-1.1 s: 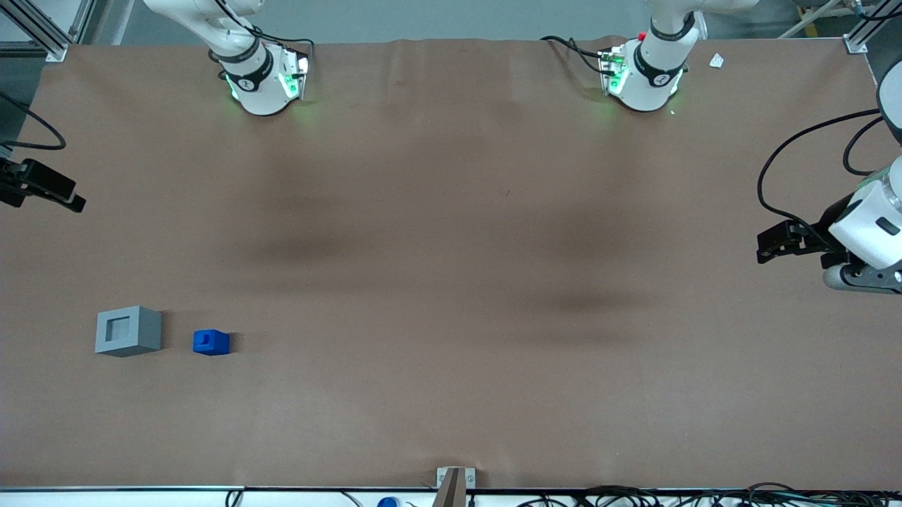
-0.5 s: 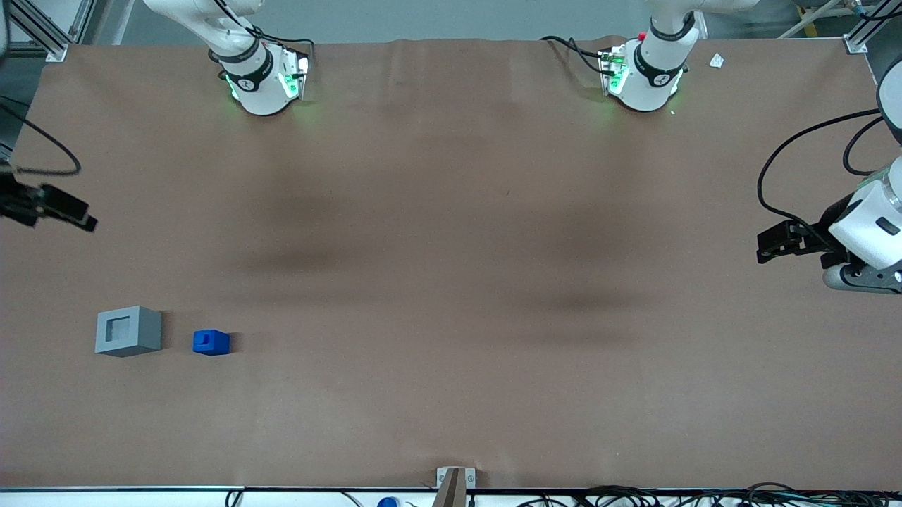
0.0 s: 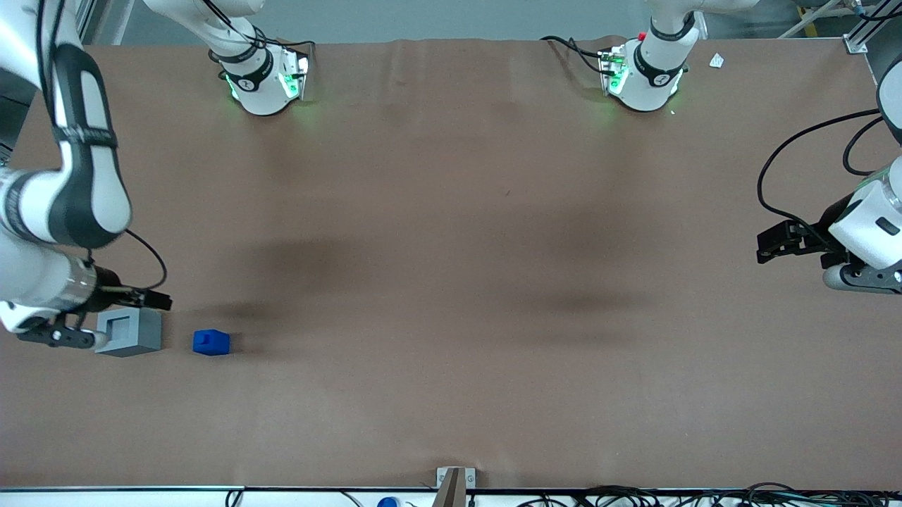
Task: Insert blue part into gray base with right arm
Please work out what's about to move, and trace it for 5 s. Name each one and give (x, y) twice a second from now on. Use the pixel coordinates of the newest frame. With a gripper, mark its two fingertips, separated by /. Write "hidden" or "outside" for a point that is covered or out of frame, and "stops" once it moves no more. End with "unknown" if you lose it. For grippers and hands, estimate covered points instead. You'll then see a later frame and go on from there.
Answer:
blue cube part: (211, 342) (211, 342) (211, 342) (211, 342) (210, 342) (194, 339) (157, 333) (121, 327) (110, 324) stops
gripper: (128, 300)/(169, 306) (181, 324)/(217, 329) (185, 334)/(223, 337) (186, 340)/(224, 339) (198, 343)/(218, 342) (181, 340)/(203, 339) (105, 332)/(128, 327) (102, 328)/(124, 323) stops

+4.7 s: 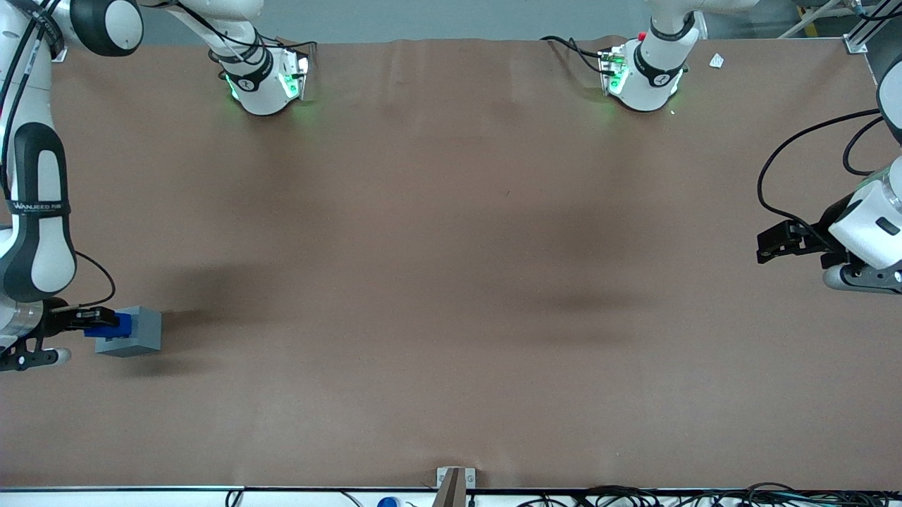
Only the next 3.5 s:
gripper: (96, 326)/(118, 323) (93, 326)/(115, 323) (91, 327)/(112, 324) (96, 334)/(116, 332) (82, 338)/(119, 335) (23, 280)/(70, 280) outside/(51, 219) (1, 220)/(65, 220)

